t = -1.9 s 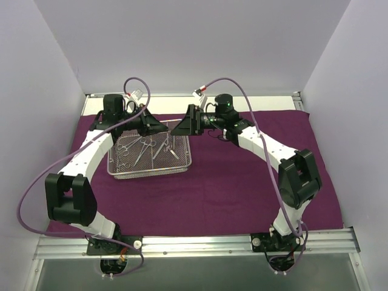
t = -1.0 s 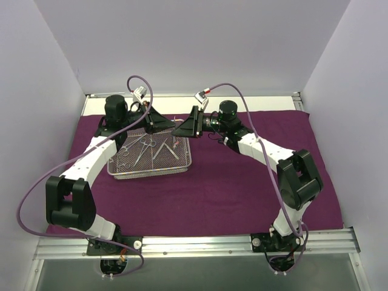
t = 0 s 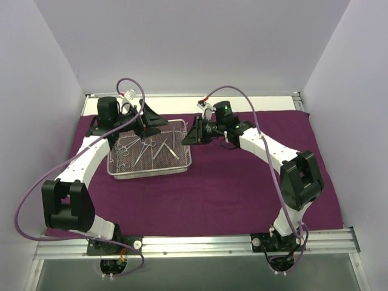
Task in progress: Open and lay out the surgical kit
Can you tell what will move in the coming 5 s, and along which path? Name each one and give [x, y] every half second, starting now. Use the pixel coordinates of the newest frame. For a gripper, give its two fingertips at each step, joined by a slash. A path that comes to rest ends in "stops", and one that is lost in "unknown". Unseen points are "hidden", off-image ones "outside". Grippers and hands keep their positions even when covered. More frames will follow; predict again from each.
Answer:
steel ring-handled forceps: [185, 138] [250, 151] [295, 160] hidden hidden [294, 164] stops
left gripper: [169, 122]/[161, 132] [158, 137]/[145, 143] [151, 148]/[134, 152] [152, 150]/[136, 153] [153, 151]/[136, 153] [153, 151]/[136, 154] [155, 152]/[137, 155] [156, 152]/[138, 156] stops
right gripper: [182, 142]/[183, 144] [248, 154]/[250, 154] [292, 161]/[294, 161] [290, 162]/[292, 162] [290, 162]/[292, 162] [288, 162]/[292, 162] [290, 160]/[295, 160] [294, 156]/[299, 157] stops

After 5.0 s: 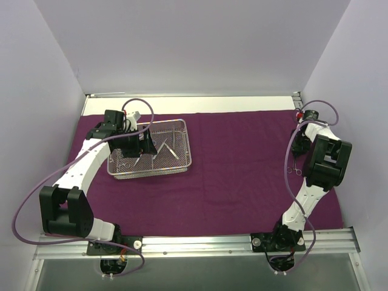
steel ring-handled forceps: hidden [130, 145] [130, 145] [130, 145] [130, 144] [134, 147] [137, 148] [146, 143] [163, 131] [181, 124] [215, 131]
left gripper: [157, 153]/[140, 156] [152, 149]/[135, 153] [147, 142]/[129, 144] [143, 137]/[125, 136] [141, 141]/[129, 139] [138, 143]/[136, 143] [140, 143]/[138, 143] [148, 138]/[146, 138] [165, 126]/[163, 128] [175, 118]/[173, 121] [167, 124]/[161, 128]
right gripper: [294, 157]/[299, 156] [276, 140]/[288, 141] [251, 132]/[265, 134] [230, 133]/[244, 134] [228, 132]/[242, 133] [228, 129]/[243, 132] [220, 129]/[234, 131] [206, 128]/[220, 130] [186, 127]/[199, 130] [177, 126]/[189, 130] [212, 133]/[220, 135]

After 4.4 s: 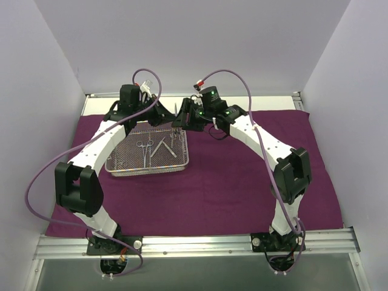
steel ring-handled forceps: [176, 123] [210, 130] [244, 137] [276, 145] [277, 151] [279, 156] [279, 158] stops
left gripper: [176, 118]/[175, 120] [168, 123]/[163, 127] [160, 128]/[151, 133] [152, 133]/[141, 139] [152, 134]/[141, 140] [151, 134]/[141, 141] [151, 134]/[141, 141] [151, 134]/[140, 141] [150, 134]/[139, 141] [151, 144]/[139, 149] [151, 155]/[138, 157]
right gripper: [172, 126]/[184, 130] [206, 132]/[215, 135] [241, 138]/[247, 139] [274, 145]/[277, 145] [276, 152]/[279, 152] [277, 158]/[280, 158] [276, 159]/[281, 159] [274, 156]/[283, 157] [271, 153]/[286, 155] [259, 142]/[274, 144] [247, 130]/[261, 133]

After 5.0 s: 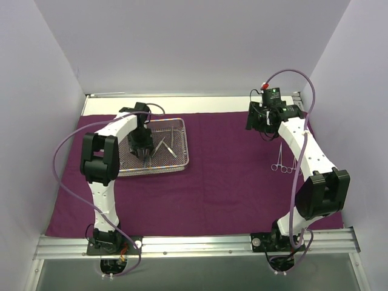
steel ring-handled forceps: [146, 153] [152, 150] [157, 148] [159, 147] [157, 148] [155, 149] [154, 147] stops
left gripper: [151, 155]/[138, 158] [151, 148]/[142, 149] [150, 140]/[146, 141] [152, 138]/[148, 138] [154, 142]/[150, 143] [157, 146]/[151, 147] [154, 144]/[150, 144] [152, 139]/[149, 139] [152, 139]/[148, 139] [153, 142]/[148, 142] [153, 143]/[149, 144]
right gripper: [246, 129]/[261, 132] [221, 128]/[235, 131] [197, 127]/[209, 131] [190, 125]/[202, 129] [206, 122]/[218, 128] [222, 119]/[234, 126] [218, 119]/[230, 125] [209, 121]/[222, 126] stops

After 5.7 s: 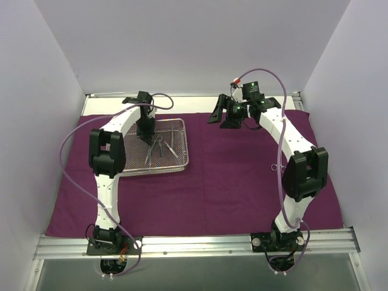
steel ring-handled forceps: [152, 147] [159, 140] [171, 143] [175, 145] [186, 143] [189, 143] [189, 144] [189, 144] [187, 153] [183, 167] [181, 171]
left gripper: [152, 144]/[150, 144] [159, 136]/[156, 136] [172, 138]/[169, 138] [176, 141]/[173, 141] [178, 138]/[167, 139] [179, 143]/[168, 144] [180, 151]/[173, 153] [180, 159]/[177, 161] [180, 166]/[178, 168] [179, 172]/[177, 173] [177, 175]/[175, 176]
right gripper: [208, 123]/[220, 127] [185, 125]/[198, 128] [177, 128]/[188, 132] [179, 130]/[183, 133] [190, 129]/[193, 131] [195, 133]/[201, 138] [197, 139]/[208, 149] [199, 145]/[214, 159] [198, 157]/[216, 165] [184, 171]/[193, 179] [182, 176]/[190, 184]

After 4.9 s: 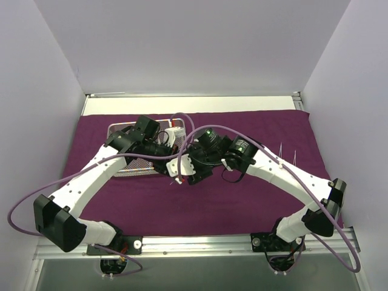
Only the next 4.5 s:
steel ring-handled forceps: [181, 171] [180, 173] [180, 174] [182, 168] [202, 160] [233, 150] [254, 152] [260, 154] [261, 156] [260, 158]
left gripper: [178, 175]/[175, 176] [177, 177]/[174, 178] [176, 178]/[174, 179] [173, 170]/[166, 174] [154, 154]/[139, 157] [148, 148]/[134, 152] [151, 147]/[140, 151] stops
right gripper: [182, 176]/[190, 184] [181, 178]/[189, 185] [181, 178]/[187, 184] [184, 174]/[188, 178] [203, 165]/[205, 167] [233, 154]/[235, 155] [254, 154]/[257, 155] [260, 156]/[262, 157] [261, 157]/[263, 158] [261, 156]/[269, 159]

